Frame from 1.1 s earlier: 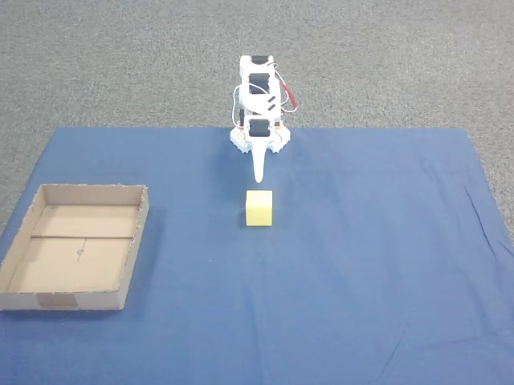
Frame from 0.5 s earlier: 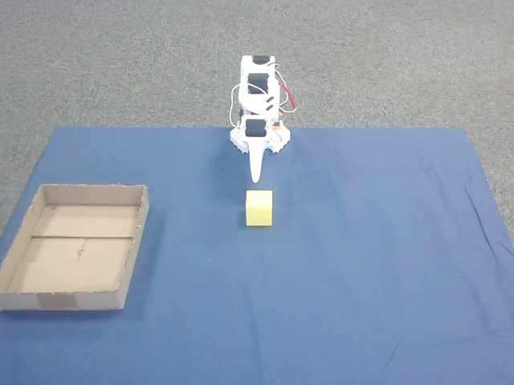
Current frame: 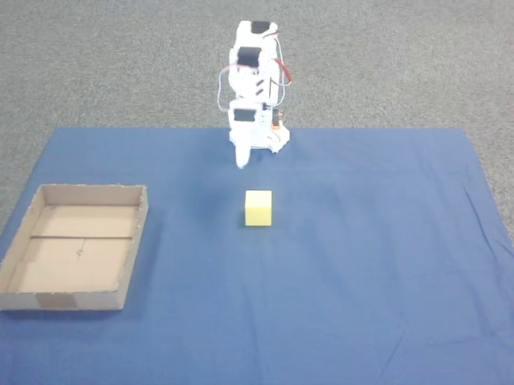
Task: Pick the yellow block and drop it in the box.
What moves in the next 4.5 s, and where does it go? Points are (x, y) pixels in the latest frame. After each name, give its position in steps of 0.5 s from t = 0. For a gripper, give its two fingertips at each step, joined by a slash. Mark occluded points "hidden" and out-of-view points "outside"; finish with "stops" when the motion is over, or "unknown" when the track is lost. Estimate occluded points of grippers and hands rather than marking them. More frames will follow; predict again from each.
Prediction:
yellow block: (259, 208) (259, 208) (260, 204) (178, 154) (75, 178) (42, 237) (46, 237) (49, 238) stops
white robot gripper: (241, 168)/(243, 162) (253, 224)/(254, 205) (261, 221)/(260, 204) (168, 160)/(185, 155) (54, 173)/(87, 176) (66, 214)/(88, 216) (134, 203)/(148, 203) (202, 192)/(208, 190) (257, 183)/(257, 179) (262, 182)/(262, 178)

